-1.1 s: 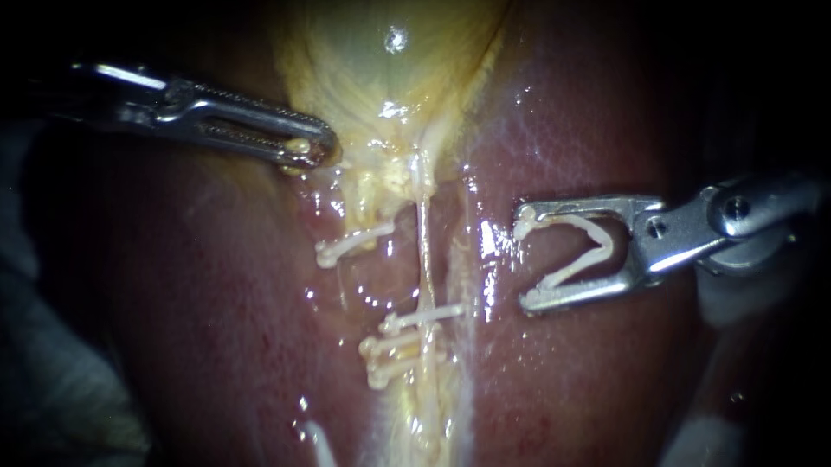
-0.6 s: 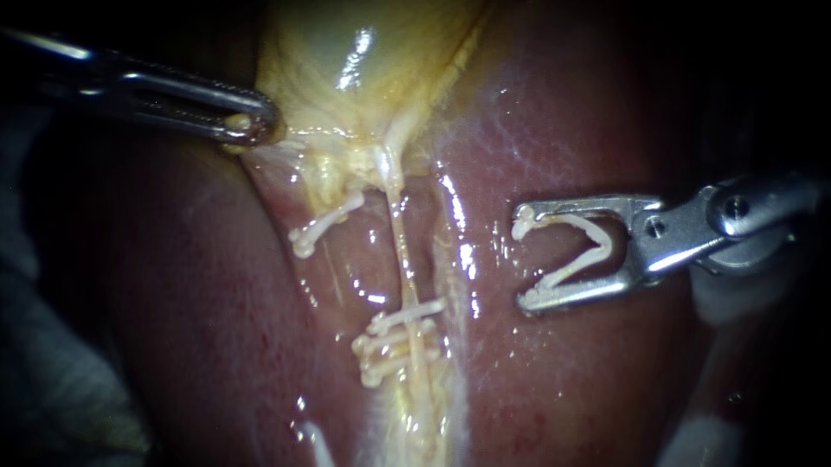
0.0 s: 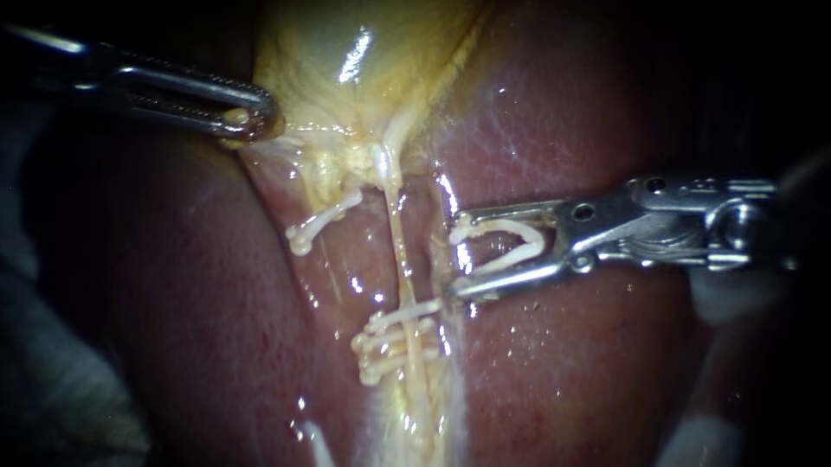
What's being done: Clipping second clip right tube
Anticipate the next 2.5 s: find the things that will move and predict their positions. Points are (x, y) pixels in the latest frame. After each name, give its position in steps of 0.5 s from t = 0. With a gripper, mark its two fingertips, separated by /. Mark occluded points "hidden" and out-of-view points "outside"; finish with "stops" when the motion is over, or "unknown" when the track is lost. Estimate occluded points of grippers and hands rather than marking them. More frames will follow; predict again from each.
white surgical clip: (497, 250) (462, 268) (427, 285) (398, 300) stops
right gripper: (454, 219)/(451, 292) (418, 242)/(416, 307) (381, 266)/(381, 322) (351, 288)/(353, 335) (349, 306)/(350, 331) (347, 304)/(349, 318)

